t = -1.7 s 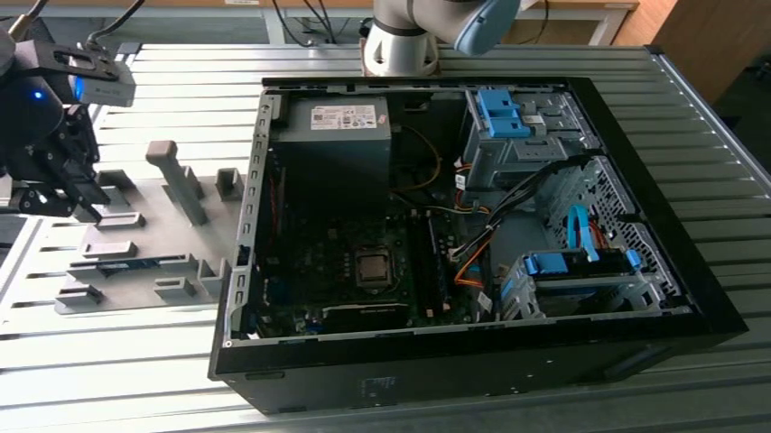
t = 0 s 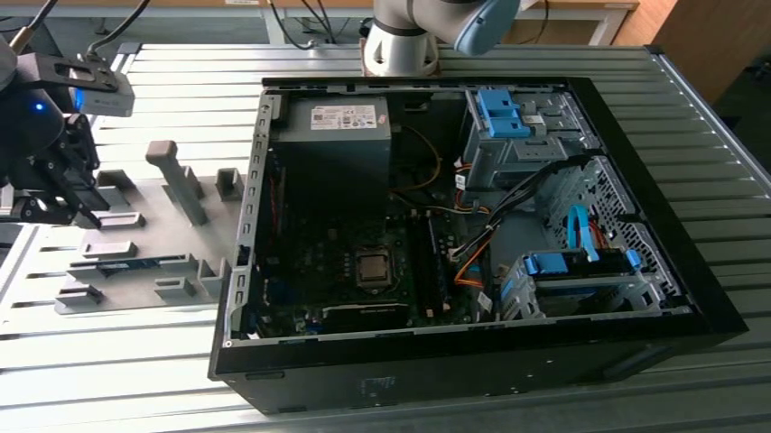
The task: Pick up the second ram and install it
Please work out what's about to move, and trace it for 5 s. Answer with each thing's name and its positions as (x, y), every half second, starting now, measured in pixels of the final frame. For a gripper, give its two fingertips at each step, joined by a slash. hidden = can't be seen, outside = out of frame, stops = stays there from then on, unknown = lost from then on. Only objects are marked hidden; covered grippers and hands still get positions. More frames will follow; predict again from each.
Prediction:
gripper: (96, 224)/(89, 241) (97, 225)/(90, 242) (98, 227)/(91, 244) (99, 228)/(92, 245) (99, 228)/(92, 245) (99, 228)/(92, 245) (101, 231)/(94, 248) (103, 240)/(96, 257) (106, 246)/(100, 263) stops

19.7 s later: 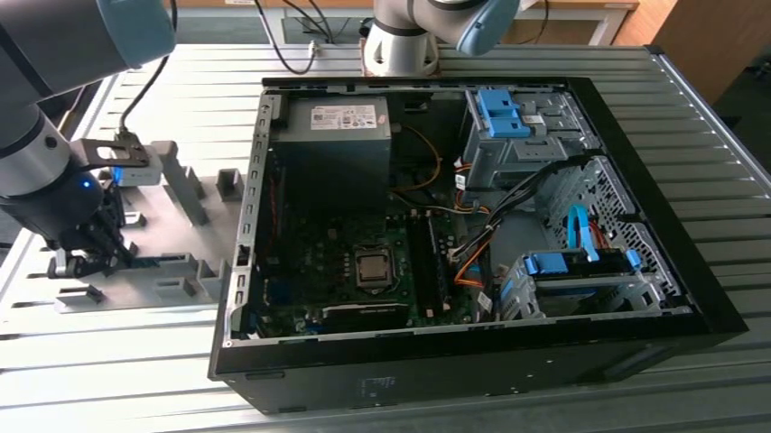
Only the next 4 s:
green RAM stick: (131, 265) (131, 263) (130, 262) (128, 261) (127, 259) (126, 257) (124, 255) stops
gripper: (123, 275)/(122, 278) (121, 273)/(120, 276) (120, 273)/(119, 276) (120, 272)/(119, 275) (118, 270)/(117, 274) (116, 268)/(115, 272) (113, 266)/(112, 269) (111, 264)/(110, 267) (108, 261)/(107, 264)

